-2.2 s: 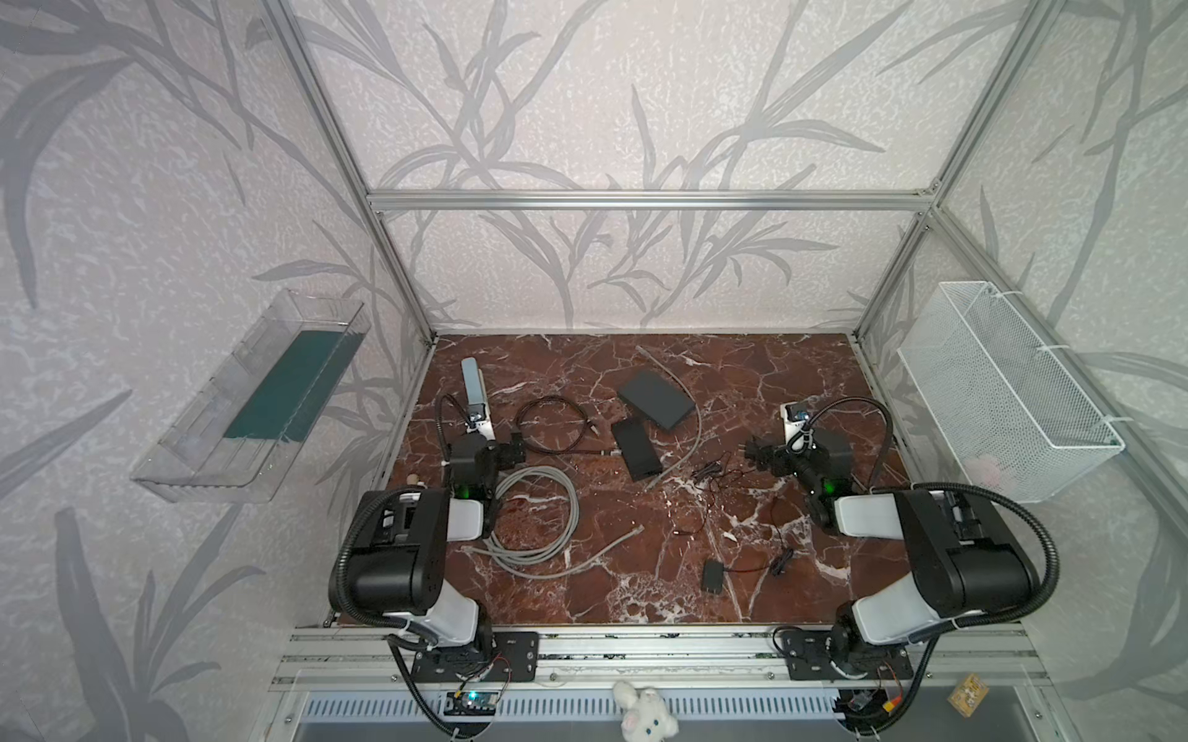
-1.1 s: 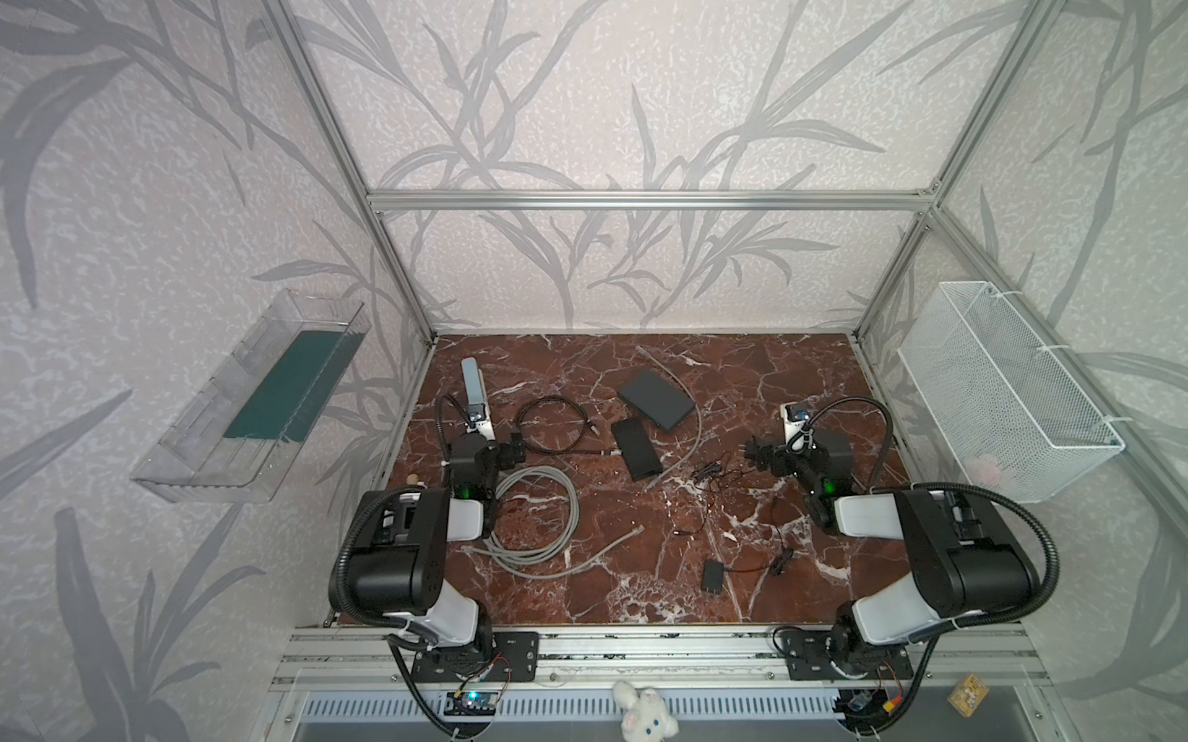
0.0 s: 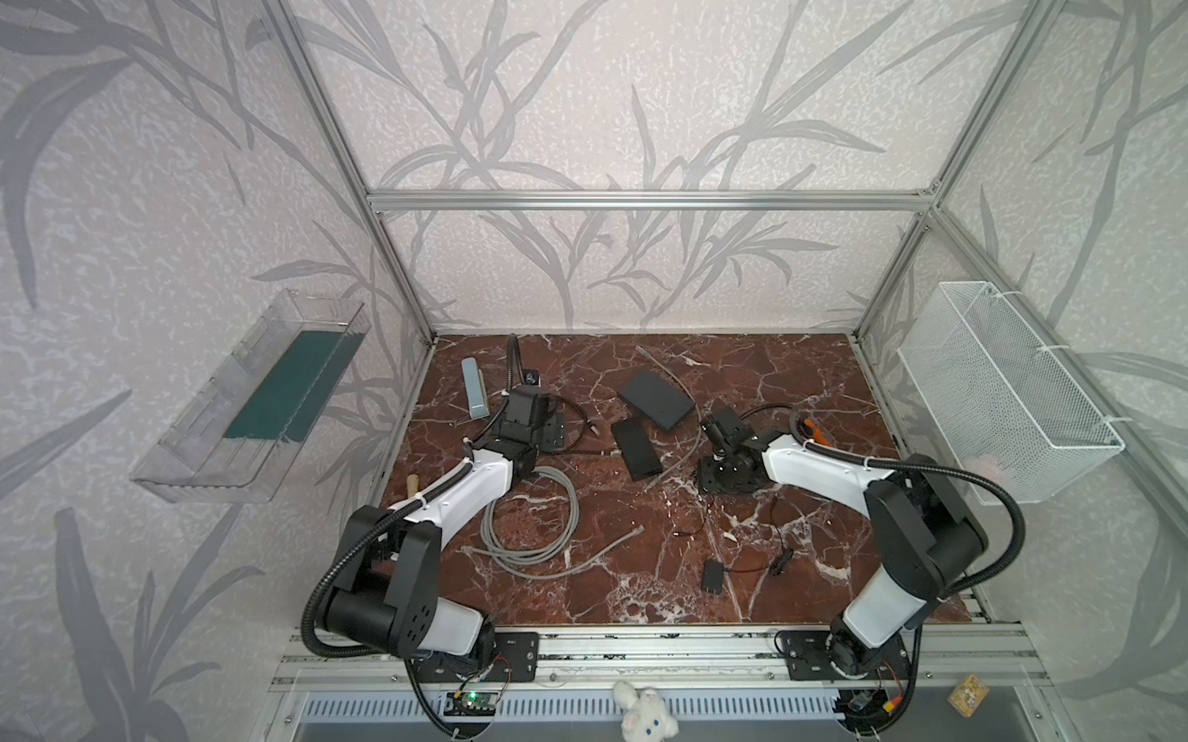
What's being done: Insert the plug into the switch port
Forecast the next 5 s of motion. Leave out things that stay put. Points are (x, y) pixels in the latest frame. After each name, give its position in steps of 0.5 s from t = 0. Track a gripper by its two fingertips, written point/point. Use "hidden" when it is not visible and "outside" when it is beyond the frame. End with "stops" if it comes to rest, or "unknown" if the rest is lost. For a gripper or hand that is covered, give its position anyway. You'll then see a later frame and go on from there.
thin bundled black power cord: (709, 471) (724, 440) (732, 404) stops
left gripper: (561, 449)/(562, 429) (562, 438)/(564, 419) (578, 431)/(580, 413) (587, 429)/(588, 410) (579, 432)/(581, 413) (576, 433)/(578, 414) (577, 429)/(579, 410) (577, 429)/(579, 410) (579, 426)/(580, 407) stops
right gripper: (704, 490)/(702, 473) (722, 449)/(722, 441) (718, 421)/(716, 411) (659, 454)/(651, 438) (638, 463)/(625, 448) (641, 470)/(626, 455) (662, 473)/(650, 460) (705, 451)/(704, 444) (708, 438)/(706, 430) (710, 428)/(708, 421) (735, 453)/(734, 442)

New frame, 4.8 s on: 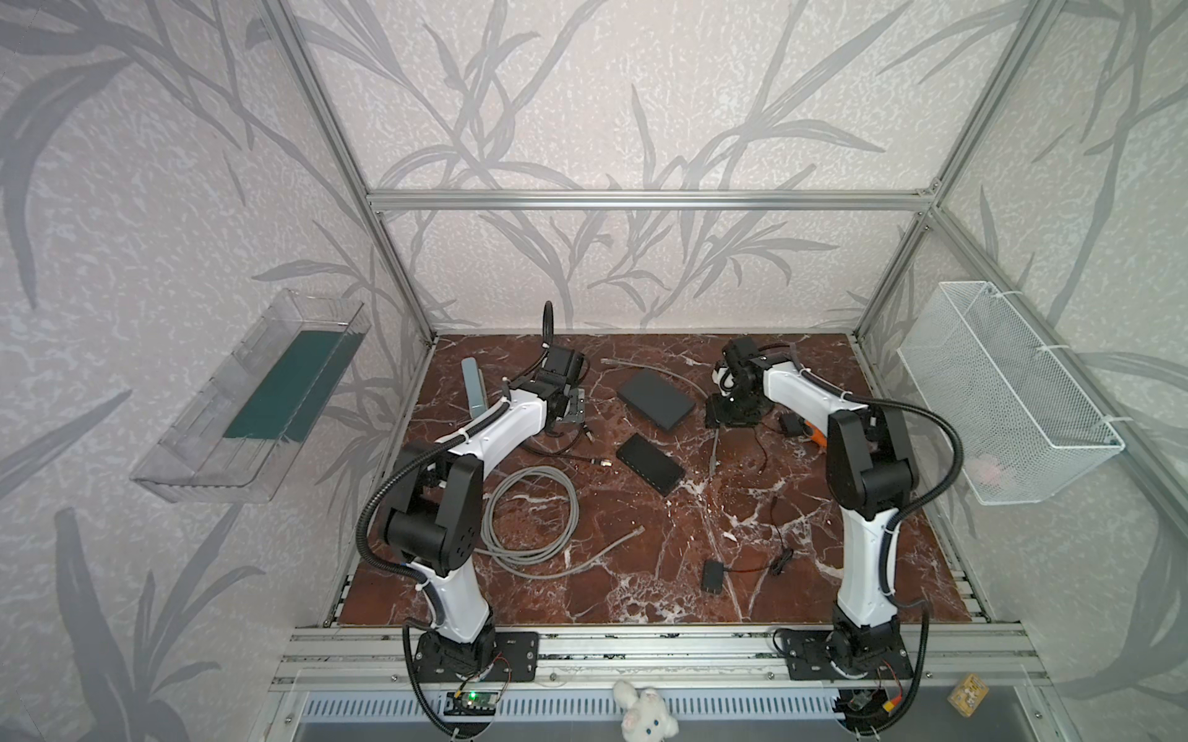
left gripper: (581, 421)/(583, 403) (585, 419)/(587, 401) (587, 419)/(588, 401) (618, 419)/(622, 403) (653, 454)/(666, 443) (655, 458)/(672, 449) (655, 459)/(671, 450) stops
right gripper: (711, 427)/(709, 419) (772, 492)/(770, 477) (767, 499)/(765, 490) (718, 484)/(715, 479) (696, 477)/(692, 471) (691, 479)/(687, 473) (688, 478)/(684, 472) (685, 483)/(681, 477) stops

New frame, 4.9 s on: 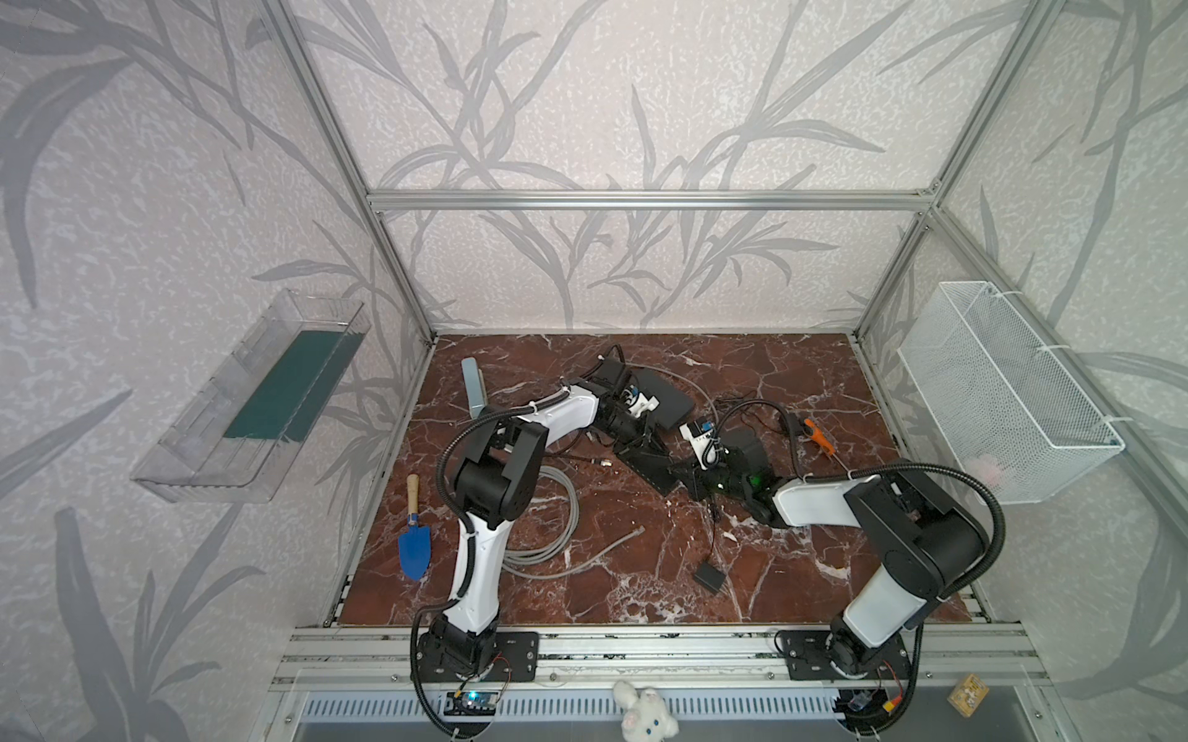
left gripper: (650, 462)/(666, 453) (630, 446)/(647, 438) (614, 445)/(631, 434) (626, 456)/(640, 441) (629, 460)/(644, 443) stops
right gripper: (678, 482)/(676, 477) (688, 488)/(684, 480) (704, 506)/(696, 493) (704, 512)/(696, 501) (692, 506)/(687, 497) (692, 506)/(687, 497) (692, 505)/(687, 496) (688, 502)/(682, 492) (686, 497)/(681, 488) (686, 492)/(680, 484) (687, 487)/(681, 479)

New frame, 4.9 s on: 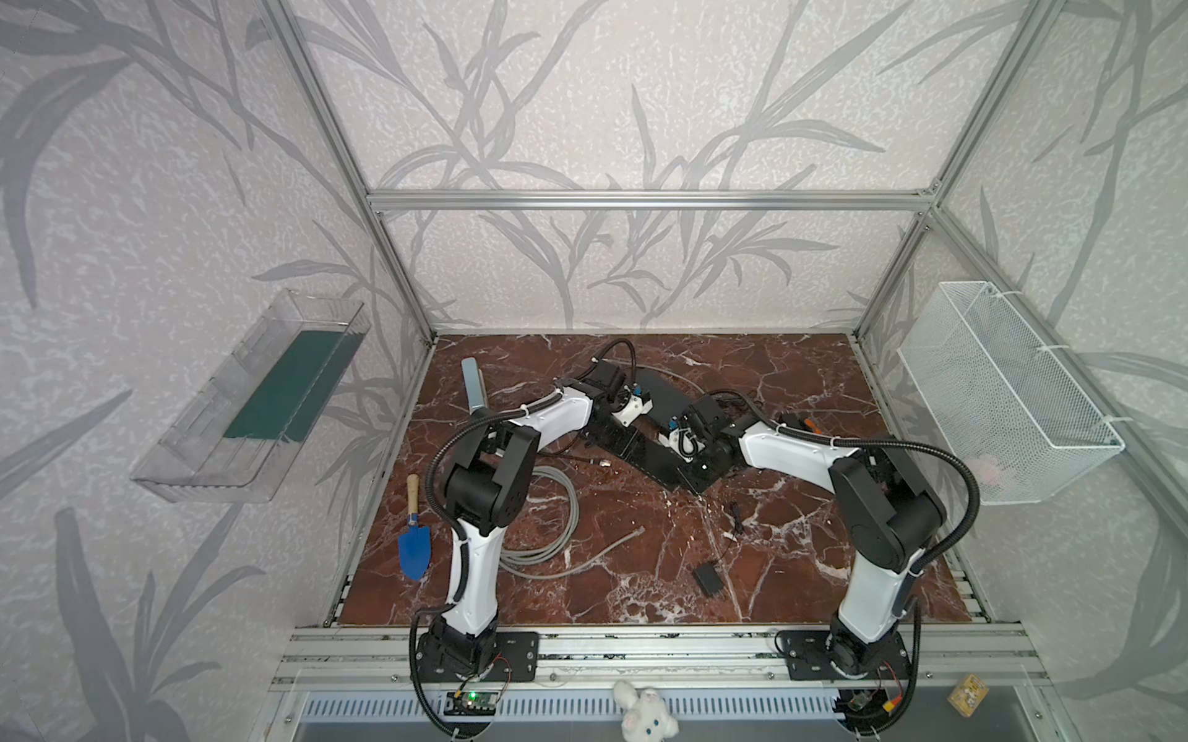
black power adapter with cord: (713, 569) (713, 569) (714, 568) (731, 541) (748, 514) stops
coiled gray ethernet cable: (535, 523) (535, 523) (535, 523) (535, 523) (535, 523) (535, 523) (535, 523) (539, 527) (548, 536) (557, 544) (560, 544)
left gripper: (633, 462)/(646, 443) (635, 462)/(650, 444) (618, 443)/(635, 432) (613, 442)/(629, 432) (608, 442)/(624, 432) (612, 473)/(626, 464) (623, 518)/(632, 510) (634, 536)/(640, 529) (645, 525)/(650, 519) (656, 514)/(660, 508) (661, 507)/(664, 501)
right gripper: (685, 488)/(679, 480) (699, 484)/(692, 471) (736, 538)/(734, 523) (749, 508)/(747, 497) (761, 479)/(759, 471) (748, 472)/(746, 464) (729, 466)/(727, 458) (712, 468)/(709, 458) (697, 477)/(695, 467) (683, 487)/(680, 476) (671, 484)/(669, 475)

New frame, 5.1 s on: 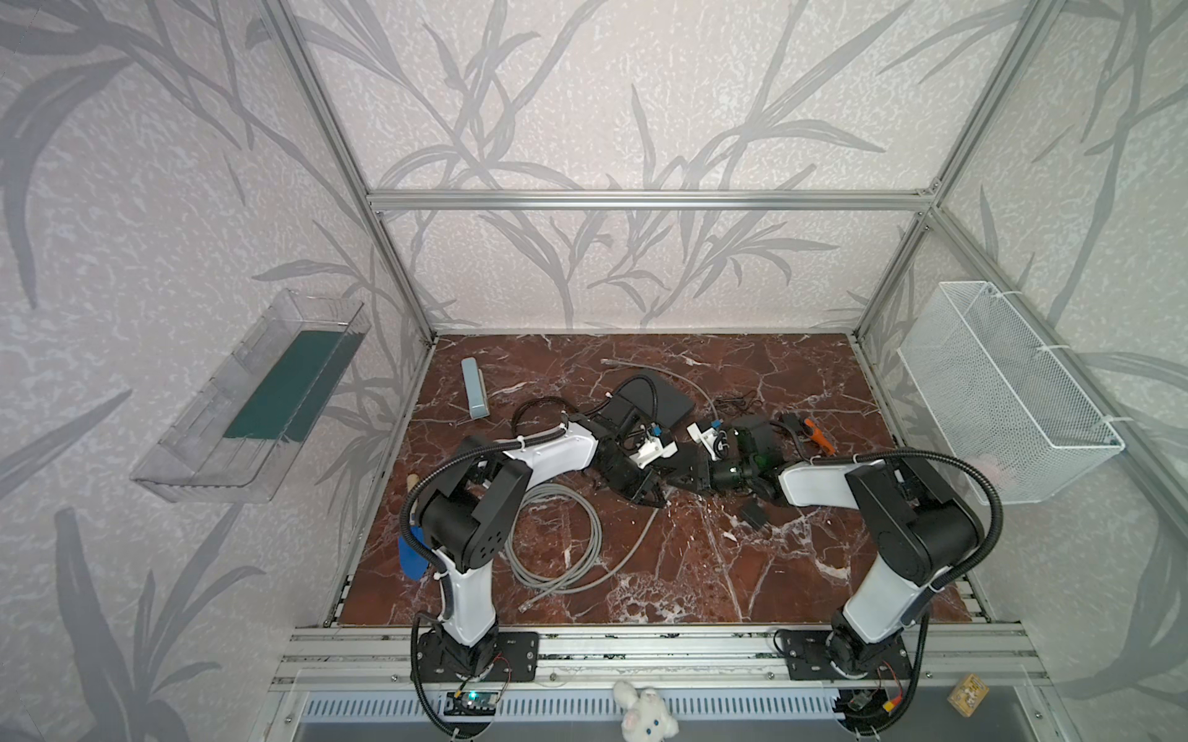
left gripper: (661, 506)/(665, 501) (663, 492)/(666, 485) (664, 512)/(670, 505) (665, 532)/(674, 523) (668, 531)/(678, 523) (659, 540)/(666, 532) (661, 538)/(666, 532) (664, 533)/(670, 528) (654, 509)/(660, 502) (663, 500)/(668, 494) (670, 499)/(674, 493)

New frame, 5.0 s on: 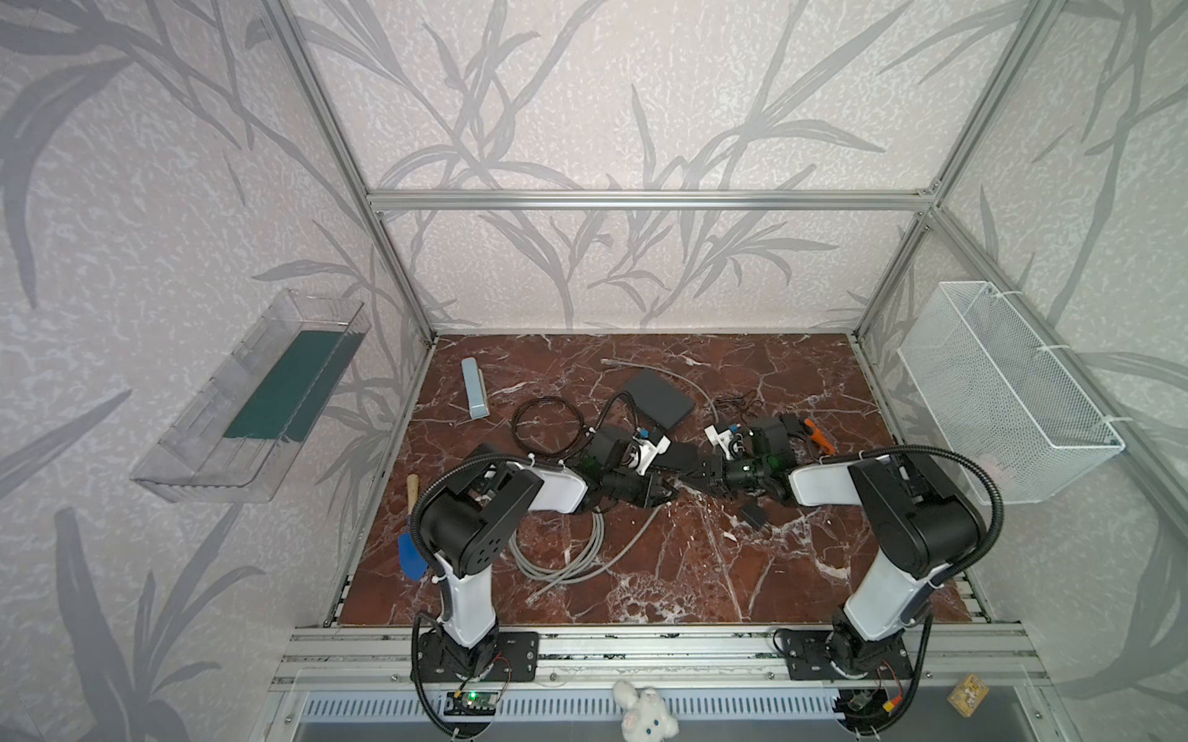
left gripper: (670, 499)/(674, 493) (670, 501)/(674, 495) (672, 501)/(675, 494) (663, 506)/(669, 499) (657, 528)/(665, 521) (659, 525)/(666, 517) (660, 519)/(667, 512) (666, 502)/(672, 495) (666, 500)/(669, 494) stops
right gripper: (678, 484)/(676, 473) (679, 484)/(678, 473) (688, 491)/(688, 477) (693, 494)/(693, 481) (699, 495)/(699, 482) (702, 495)/(702, 482) (701, 490)/(699, 477) (689, 482)/(687, 470) (679, 482)/(677, 472) (667, 482)/(665, 473) (663, 482)/(661, 473)

